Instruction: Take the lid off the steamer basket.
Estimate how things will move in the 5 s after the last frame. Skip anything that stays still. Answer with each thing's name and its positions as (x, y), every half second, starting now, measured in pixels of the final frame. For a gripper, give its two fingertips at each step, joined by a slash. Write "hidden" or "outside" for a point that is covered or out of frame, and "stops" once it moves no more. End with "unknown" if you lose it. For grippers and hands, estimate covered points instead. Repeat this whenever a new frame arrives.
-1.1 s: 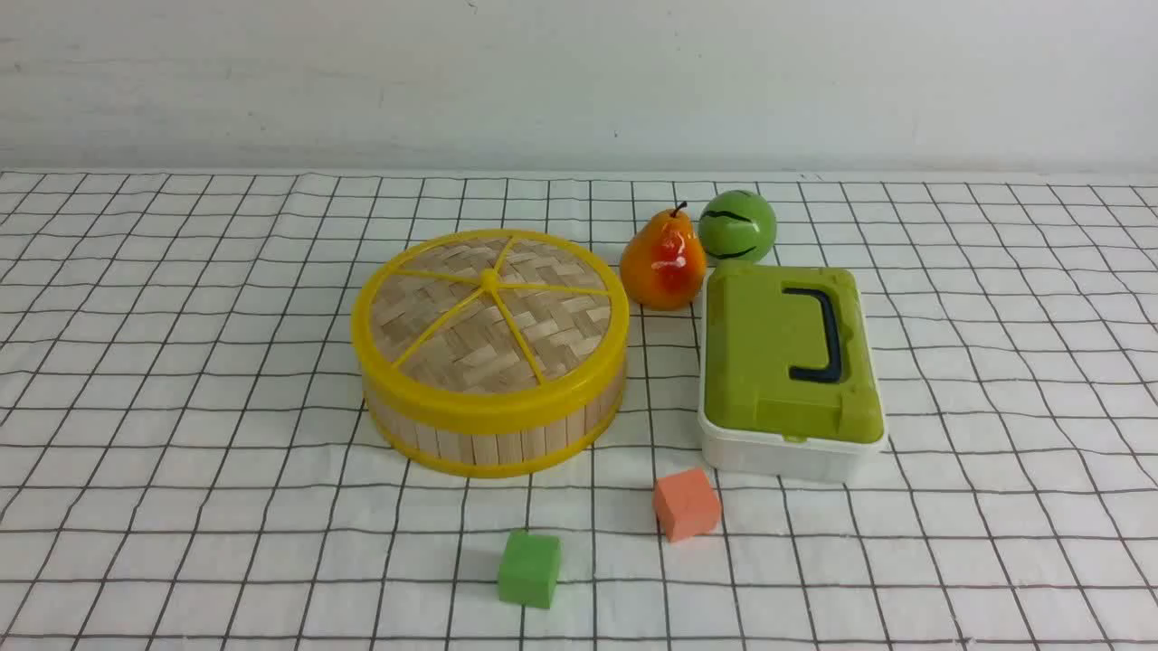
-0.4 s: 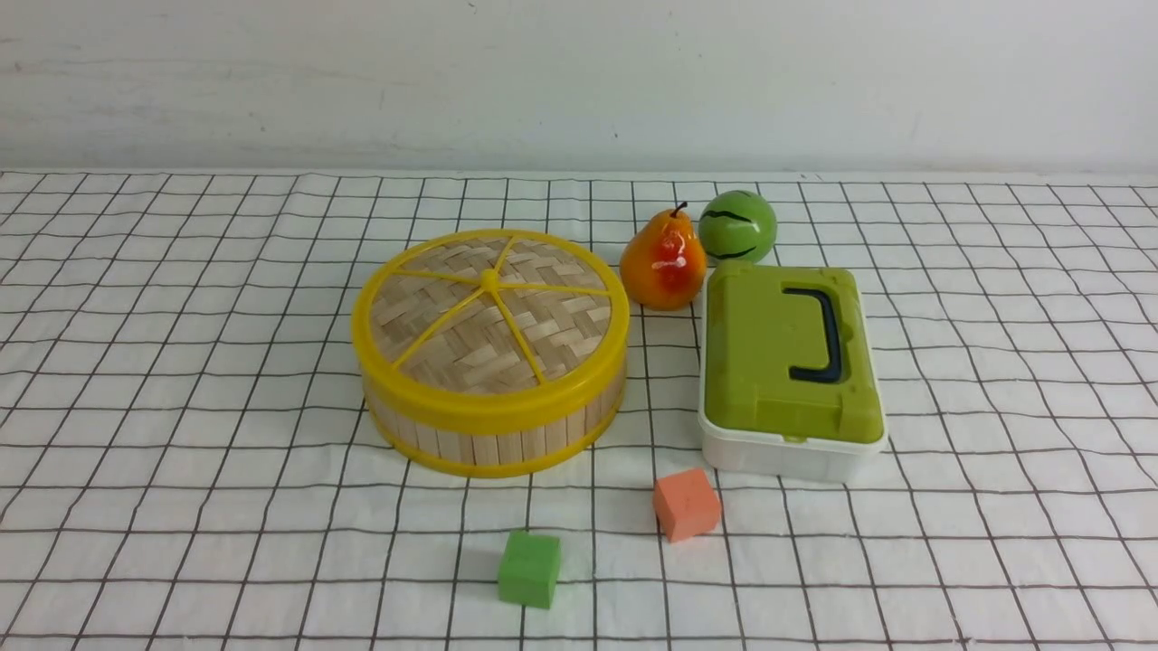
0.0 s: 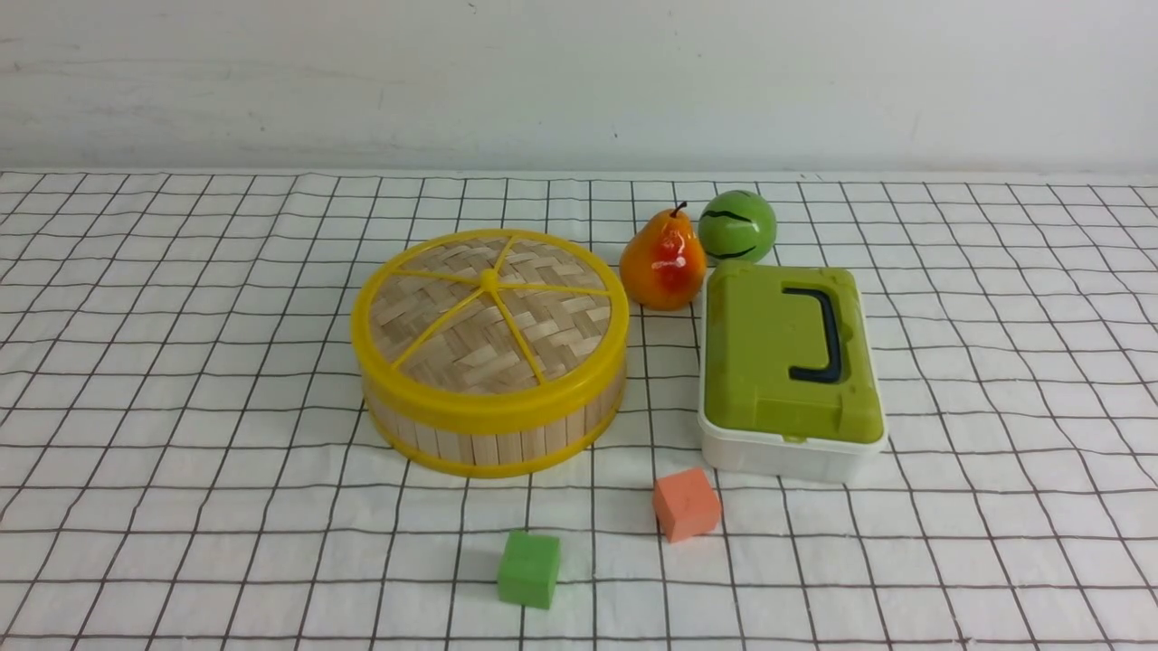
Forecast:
woven steamer lid with yellow rim: (490, 320) (490, 320) (490, 320) (490, 320) (490, 320) (490, 320) (490, 320) (490, 320) (490, 320) (387, 171) (295, 266)
black robot gripper: outside outside outside outside outside outside (378, 183)/(402, 98) (464, 252)/(522, 248) (470, 291)/(505, 291) (367, 124)/(400, 124) (259, 193)/(297, 184)

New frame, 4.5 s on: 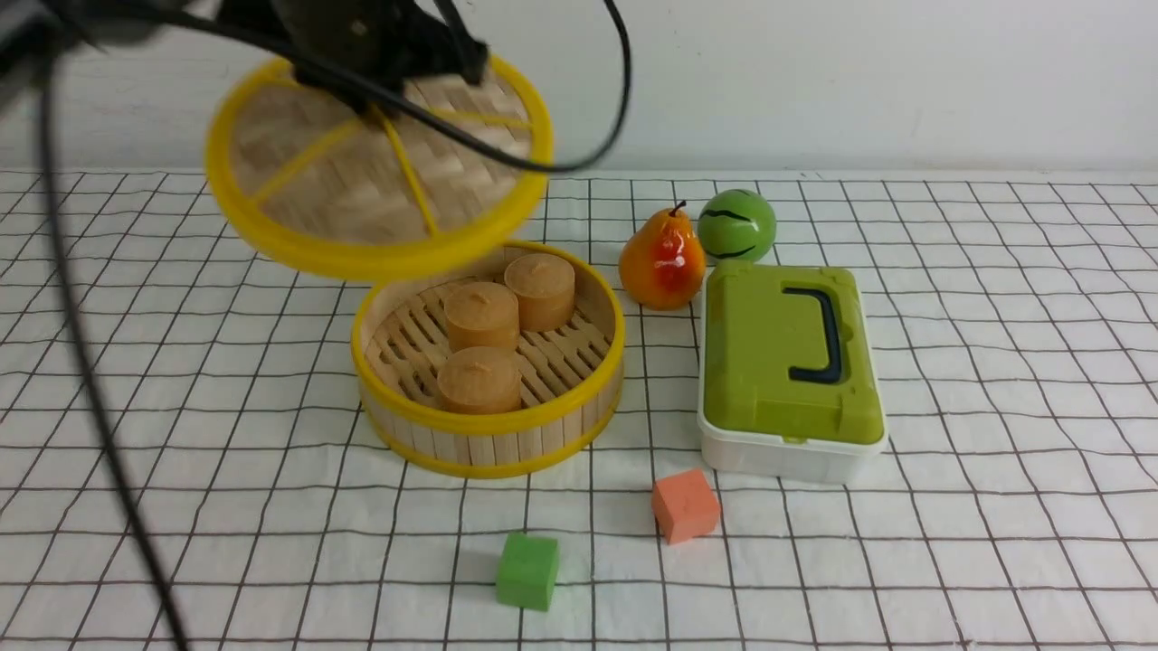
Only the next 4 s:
woven steamer lid with yellow rim: (380, 161) (289, 274) (197, 386) (179, 409) stops
black robot gripper: (360, 112)/(393, 112) (252, 198)/(291, 189) (145, 285)/(189, 267) outside outside outside outside outside outside

